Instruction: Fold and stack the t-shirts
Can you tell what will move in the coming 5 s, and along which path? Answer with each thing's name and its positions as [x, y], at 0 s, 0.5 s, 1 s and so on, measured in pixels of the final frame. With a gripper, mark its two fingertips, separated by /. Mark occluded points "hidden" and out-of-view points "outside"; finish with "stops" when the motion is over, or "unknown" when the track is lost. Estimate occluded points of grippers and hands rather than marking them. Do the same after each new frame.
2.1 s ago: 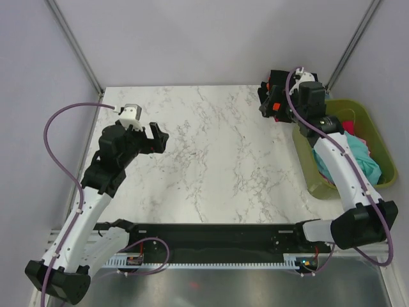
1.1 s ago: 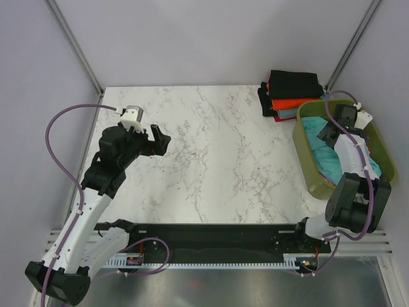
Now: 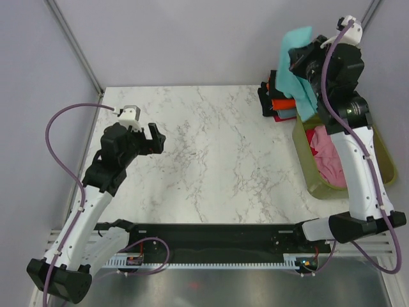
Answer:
teal t-shirt: [297, 74] [198, 134] [192, 141] [191, 142] [194, 154] [206, 175] stops
robot's left gripper: [142, 135]/[163, 136] [133, 136]/[156, 135] [137, 138]/[158, 137] [138, 140]/[160, 139] [144, 128]/[165, 126] [178, 127]/[194, 126] [187, 131]/[204, 132] [176, 130]/[191, 131] [185, 132]/[189, 133] [180, 137]/[187, 137] [181, 127]/[181, 127]
robot's right gripper: [294, 50]/[294, 50] [247, 122]/[268, 127] [225, 153]/[244, 155] [217, 170]/[228, 171] [229, 195]/[229, 195] [246, 215]/[246, 215] [250, 214]/[250, 214] [250, 215]/[250, 215] stops

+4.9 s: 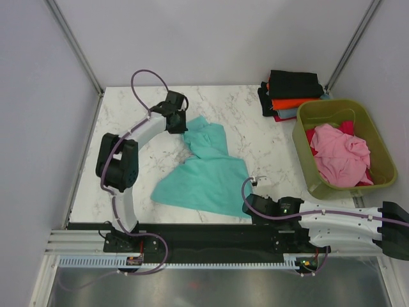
teal t-shirt: [207, 175] [191, 156] [176, 141] [164, 151] [186, 145] [217, 166] [225, 171] [222, 169] [203, 154] [184, 142] [184, 142]
robot's left gripper: [183, 132]/[183, 132] [130, 86]/[130, 86] [57, 94]/[57, 94] [63, 90]/[63, 90] [137, 36]/[139, 37] [145, 111]/[163, 110] [171, 143]/[188, 142] [180, 141]/[184, 141] [149, 97]/[154, 98] [137, 113]/[156, 114] [128, 164]/[145, 155]
robot's right gripper: [253, 216]/[253, 216] [244, 175]/[244, 175] [296, 113]/[296, 113] [297, 112]/[297, 112] [259, 70]/[271, 68] [242, 118]/[262, 113] [239, 139]/[259, 136] [242, 141]/[263, 139] [240, 144]/[260, 141] [238, 150]/[257, 148] [239, 167]/[258, 168]

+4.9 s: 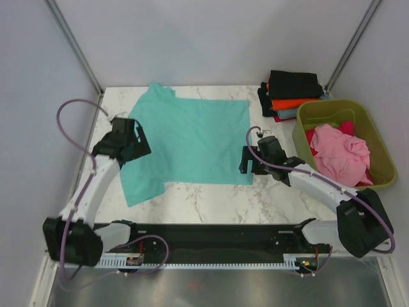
teal t-shirt: [184, 142] [184, 142] [184, 142] [184, 142] [184, 142] [184, 142] [186, 142] [192, 144] [198, 146] [201, 141] [198, 134]
robot's left gripper: [127, 157]/[146, 150] [145, 196]/[161, 186] [142, 198]/[156, 189] [146, 196]/[153, 191] [153, 190]/[153, 190] [156, 190]/[156, 190] [157, 190]/[157, 190] [158, 189]/[158, 189] [162, 185]/[162, 185] [162, 168]/[162, 168] [164, 148]/[164, 148]
robot's right gripper: [240, 167]/[259, 168] [237, 173]/[256, 174] [238, 176]/[257, 177] [239, 176]/[257, 177] [250, 182]/[269, 186] [245, 178]/[256, 181] [247, 180]/[250, 182] [252, 185]/[252, 185] [257, 190]/[257, 190] [257, 183]/[257, 183] [258, 161]/[258, 161]

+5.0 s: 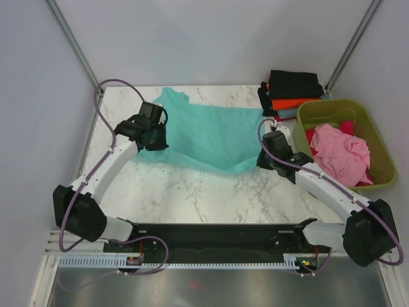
teal t-shirt: [198, 134] [199, 134] [199, 134] [199, 134] [199, 134] [199, 134] [199, 134] [199, 134] [199, 136] [201, 147] [204, 157]
robot's left gripper: [164, 148]/[164, 148] [167, 139]/[167, 139] [167, 134]/[167, 134] [152, 114]/[163, 114] [139, 167]/[148, 162] [128, 166]/[137, 156] [132, 162]/[138, 154] [137, 160]/[137, 160] [133, 158]/[133, 158] [131, 166]/[131, 166] [124, 173]/[132, 161]
robot's right gripper: [258, 161]/[258, 161] [262, 154]/[262, 154] [262, 151]/[264, 151] [255, 124]/[273, 130] [256, 159]/[272, 163] [255, 159]/[270, 164] [256, 162]/[271, 168] [261, 165]/[264, 167] [267, 164]/[267, 164] [273, 169]/[273, 169] [272, 170]/[289, 181]

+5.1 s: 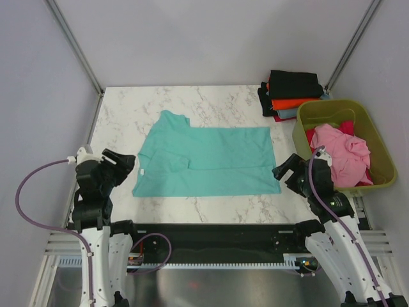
robot's left gripper: [124, 166]/[133, 156] [142, 116]/[150, 110] [162, 114]/[170, 110] [169, 113]/[169, 113] [170, 117]/[170, 117] [168, 117]/[168, 117] [168, 117]/[168, 117] [168, 117]/[168, 117] [169, 113]/[169, 113] [166, 109]/[166, 109] [163, 128]/[163, 128]
robot's right gripper: [273, 170]/[289, 181] [266, 167]/[283, 175] [264, 168]/[282, 175] [263, 159]/[282, 165] [256, 123]/[272, 128] [261, 129]/[273, 132] [263, 126]/[271, 129] [266, 127]/[266, 127] [265, 127]/[265, 127] [267, 125]/[267, 125] [270, 134]/[270, 134]

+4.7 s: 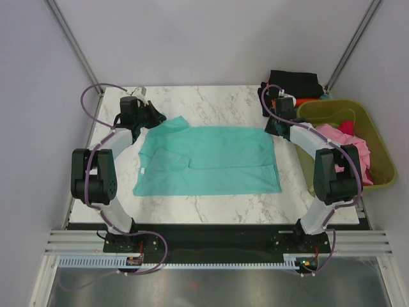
teal t-shirt: [205, 159] [206, 165] [207, 169] [207, 171] [207, 171] [207, 171] [206, 171] [195, 174] [182, 180] [179, 183] [179, 183]
robot's left gripper: [165, 117]/[165, 117] [160, 132]/[160, 132] [158, 143]/[158, 143] [151, 158]/[154, 157] [142, 163]/[150, 160] [152, 174]/[159, 171] [152, 174]/[157, 171] [156, 141]/[162, 138] [174, 103]/[179, 101] [130, 114]/[139, 110] [124, 164]/[133, 162]
robot's right gripper: [268, 129]/[268, 129] [271, 139]/[271, 139] [272, 150]/[272, 150] [269, 160]/[279, 164] [268, 159]/[283, 165] [254, 153]/[269, 156] [248, 152]/[263, 153] [236, 169]/[250, 171] [197, 199]/[214, 197] [171, 153]/[186, 148] [155, 148]/[167, 143]

